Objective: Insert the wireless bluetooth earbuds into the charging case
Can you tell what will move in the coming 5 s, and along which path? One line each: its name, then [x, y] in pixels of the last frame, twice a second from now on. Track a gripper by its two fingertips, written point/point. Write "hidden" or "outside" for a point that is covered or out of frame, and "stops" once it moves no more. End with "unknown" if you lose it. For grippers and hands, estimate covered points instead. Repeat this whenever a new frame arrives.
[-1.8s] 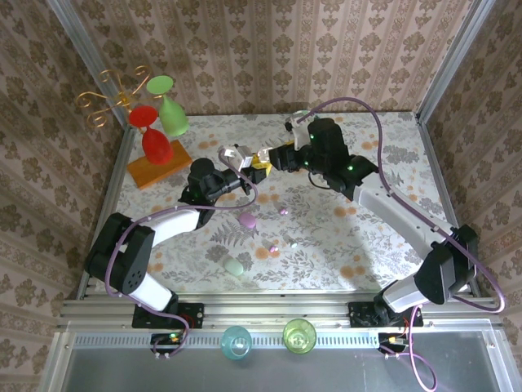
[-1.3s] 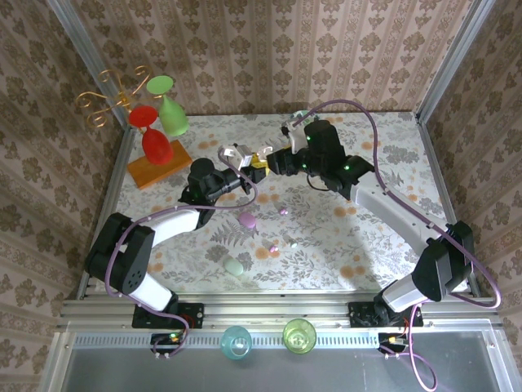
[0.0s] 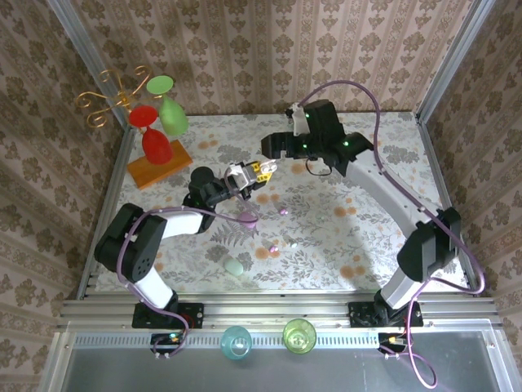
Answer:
white earbud charging case: [268, 167] [265, 167] [268, 173] [266, 187] [270, 189] [283, 180] [314, 163] hidden hidden [323, 171] [323, 171]
robot's left gripper: [268, 167]/[270, 172] [266, 166]/[269, 170] [269, 173]/[271, 177] [270, 189]/[270, 193] [271, 192]/[271, 197] [263, 171]/[271, 195] [254, 167]/[268, 190] [246, 168]/[265, 191] [233, 166]/[255, 182] [216, 172]/[242, 184] [203, 170]/[231, 180]
robot's right gripper: [264, 146]/[287, 144] [269, 161]/[292, 161] [280, 185]/[294, 167] [280, 202]/[282, 187] [273, 196]/[273, 190] [288, 177]/[290, 173] [317, 166]/[320, 168] [319, 167]/[332, 176] [287, 177]/[306, 171] [254, 217]/[271, 205] [242, 221]/[256, 212]

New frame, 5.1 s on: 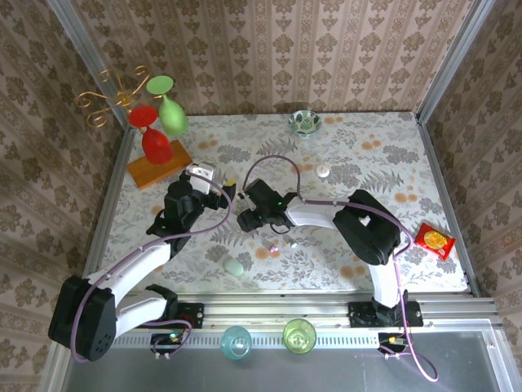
purple earbud charging case: hidden hidden hidden hidden hidden [312, 202] [312, 202] [311, 201] [311, 201] [311, 193] [309, 187]
robot's left gripper: [202, 170]/[230, 180] [202, 172]/[231, 182] [205, 172]/[233, 183] [220, 176]/[245, 191] [223, 175]/[248, 190] [248, 176]/[269, 195] [291, 186]/[306, 206] [302, 193]/[314, 209] [309, 198]/[315, 205] [309, 194]/[314, 201] [306, 180]/[310, 190]
robot's right gripper: [243, 221]/[257, 213] [266, 212]/[277, 209] [293, 203]/[303, 202] [318, 203]/[328, 205] [305, 204]/[321, 207] [313, 193]/[329, 198] [341, 187]/[357, 195] [346, 194]/[362, 202] [350, 195]/[366, 203] [337, 186]/[351, 196] [319, 179]/[322, 189]

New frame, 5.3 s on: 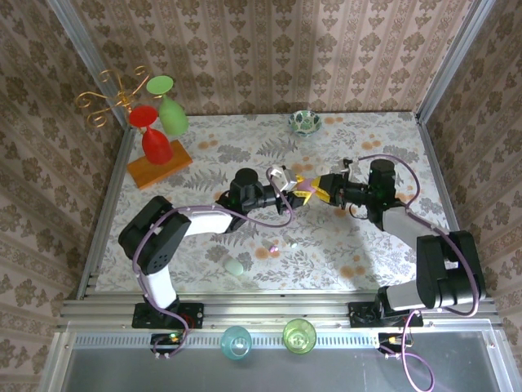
purple earbud charging case: [307, 186] [306, 184] [305, 181] [304, 168] [300, 167] [299, 167] [300, 166] [293, 172] [287, 178] [286, 180] [283, 181]
robot's left gripper: [306, 183]/[310, 192] [304, 184]/[307, 194] [298, 173]/[307, 193] [294, 162]/[306, 182] [297, 163]/[305, 178] [299, 163]/[306, 176] [300, 165]/[305, 174] [289, 168]/[293, 177] [288, 179]/[290, 188] [287, 186]/[288, 195] [286, 185]/[287, 194]
robot's right gripper: [311, 184]/[312, 189] [310, 182]/[310, 187] [311, 177]/[311, 180] [311, 164]/[310, 168] [307, 162]/[306, 166] [306, 163]/[305, 166] [307, 159]/[305, 167] [310, 159]/[317, 161] [292, 187]/[304, 173] [292, 180]/[305, 168] [290, 178]/[305, 165]

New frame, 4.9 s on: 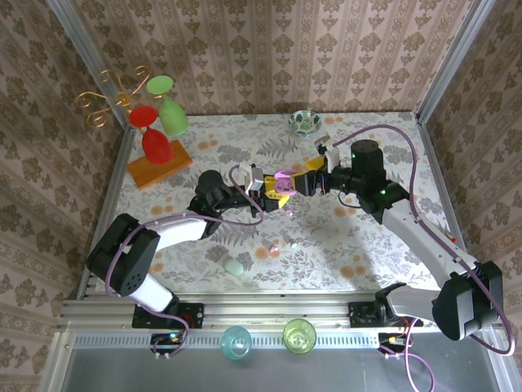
purple earbud charging case: [285, 182] [274, 175] [266, 171] [263, 172] [263, 174] [263, 175] [263, 175] [257, 171] [242, 163] [230, 156] [228, 156]
purple earbud: [290, 212] [290, 212] [290, 212] [290, 212] [290, 213] [289, 216] [286, 221] [282, 224] [282, 224] [282, 224] hidden
robot's left gripper: [286, 186]/[288, 195] [275, 176]/[277, 184] [266, 176]/[269, 185] [263, 176]/[266, 185] [263, 178]/[266, 186] [264, 178]/[267, 187] [264, 178]/[267, 187] [263, 177]/[266, 186] [243, 162]/[249, 169] [230, 160]/[237, 166] [225, 159]/[232, 166]
robot's right gripper: [291, 177]/[305, 165] [301, 174]/[322, 162] [297, 193]/[319, 190] [278, 197]/[293, 196] [275, 207]/[286, 205] [278, 212]/[287, 211] [281, 216]/[288, 216] [282, 217]/[290, 216] [281, 216]/[292, 213] [275, 220]/[284, 215] [276, 223]/[283, 217]

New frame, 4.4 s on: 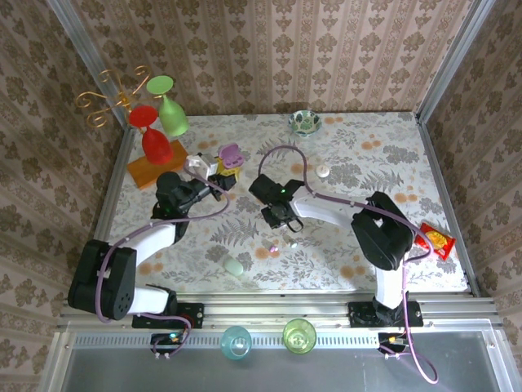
purple earbud charging case: [231, 156] [229, 156] [226, 155] [224, 155] [224, 155] [226, 156] [235, 161] [240, 164] [247, 169] [258, 177] [265, 183]
purple earbud: [282, 224] hidden hidden hidden hidden hidden [299, 220] [296, 214] [296, 208] [287, 193] [275, 187]
robot's left gripper: [232, 160]/[238, 167] [226, 159]/[232, 165] [224, 160]/[231, 166] [224, 160]/[231, 166] [224, 160]/[231, 166] [224, 160]/[231, 166] [235, 166]/[241, 172] [240, 167]/[246, 174] [246, 170]/[252, 178] [257, 181]/[260, 189] [265, 187]/[268, 196]
robot's right gripper: [275, 219]/[284, 215] [276, 222]/[283, 217] [277, 225]/[283, 220] [277, 225]/[283, 221] [278, 224]/[282, 221] [291, 216]/[296, 215] [295, 216]/[299, 217] [294, 209]/[298, 211] [296, 207]/[300, 210] [285, 183]/[289, 184] [272, 185]/[277, 185]

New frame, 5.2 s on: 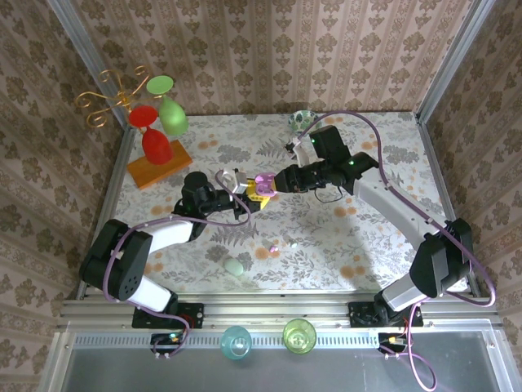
purple earbud charging case: [266, 185] [267, 185] [268, 185] [268, 184] [261, 177] [253, 171] [249, 169] stops
purple earbud: [272, 188] [272, 188] [272, 188] [272, 187] [265, 181] [258, 174] stops
robot's left gripper: [266, 188]/[268, 197] [268, 190]/[269, 199] [268, 189]/[270, 197] [268, 189]/[270, 197] [264, 183]/[266, 191] [252, 173]/[256, 181] stops
robot's right gripper: [272, 186]/[276, 186] [272, 186]/[276, 186] [272, 184]/[275, 184] [270, 184]/[277, 184] [278, 186]/[290, 182] [285, 213]/[296, 211] [258, 231]/[267, 229] [259, 243]/[267, 240] [265, 250]/[271, 248] [267, 252]/[274, 249] [269, 253]/[276, 249]

